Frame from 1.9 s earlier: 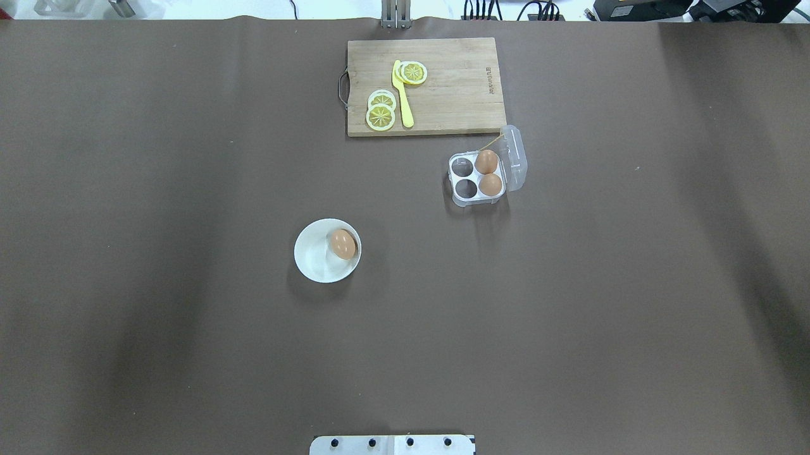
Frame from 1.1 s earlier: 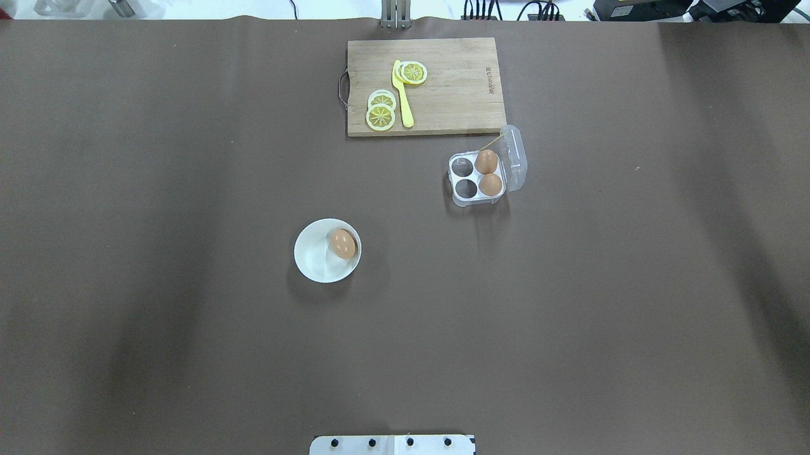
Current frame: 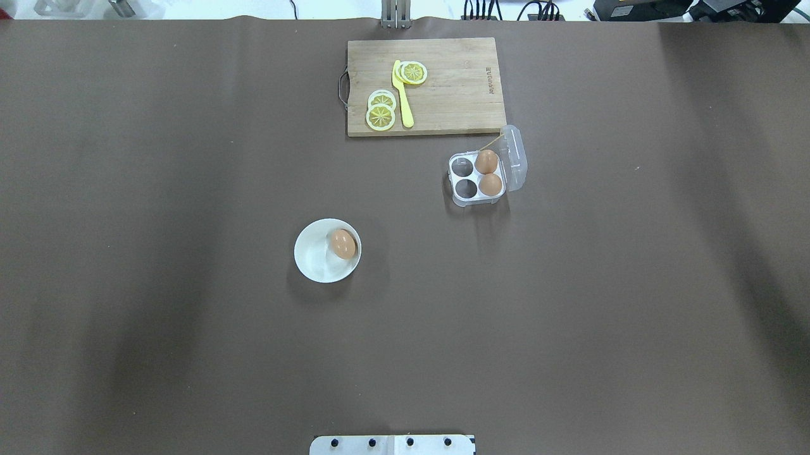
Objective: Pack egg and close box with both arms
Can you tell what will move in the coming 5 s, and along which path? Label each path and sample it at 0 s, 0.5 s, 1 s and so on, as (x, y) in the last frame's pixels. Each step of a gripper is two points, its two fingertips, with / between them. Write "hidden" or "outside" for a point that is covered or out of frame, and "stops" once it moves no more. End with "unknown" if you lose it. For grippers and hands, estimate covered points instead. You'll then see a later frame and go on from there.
brown egg: (342, 243) (342, 243) (342, 243) (342, 243) (342, 243) (342, 243) (342, 243) (339, 246) (344, 237) (370, 195) (396, 155)
robot's left gripper: outside outside (53, 168)/(107, 151) (214, 209)/(263, 189) (278, 247)/(323, 232) (305, 247)/(342, 235) (321, 249)/(353, 238) (328, 253)/(354, 244) (333, 250)/(355, 243) (341, 221)/(364, 213) (387, 159)/(410, 157)
robot's right gripper: outside (800, 161)/outside (789, 163)/outside (783, 168)/outside (779, 170)/outside (773, 172)/outside stops

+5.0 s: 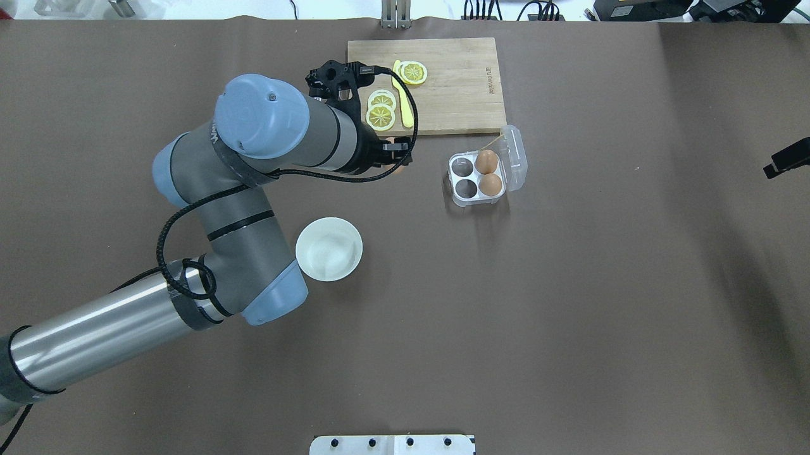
brown egg: (394, 155) (435, 139) (446, 149) (459, 173) hidden hidden hidden hidden (467, 187) stops
robot's left gripper: (383, 162)/(407, 160) (428, 144)/(451, 147) (437, 160)/(459, 170) (451, 180)/(472, 192) (473, 177)/(494, 190) (463, 165)/(483, 177) (461, 165)/(481, 177) (459, 165)/(478, 177) (456, 162)/(481, 177) (452, 158)/(489, 181) (442, 122)/(481, 143)
robot's right gripper: (769, 173)/outside (771, 176)/outside (771, 180)/outside (771, 185)/outside (771, 185)/outside (770, 185)/outside stops

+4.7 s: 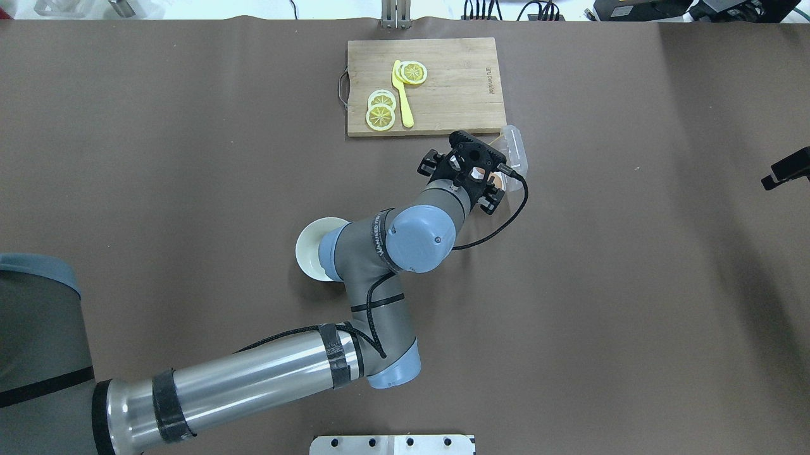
robot's left gripper: (454, 154)/(492, 177) (400, 93)/(440, 109) (227, 46)/(269, 47) (88, 59)/(133, 56) (46, 60)/(92, 55) (35, 58)/(82, 52) (3, 44)/(52, 41) outside outside outside outside
robot's right gripper: (767, 185)/(809, 180) (761, 174)/(804, 170) (678, 122)/(724, 124) (567, 136)/(575, 136) (507, 145)/(507, 145) (467, 130)/(467, 130) (587, 88)/(587, 88) (735, 84)/(758, 85) (808, 126)/outside outside outside

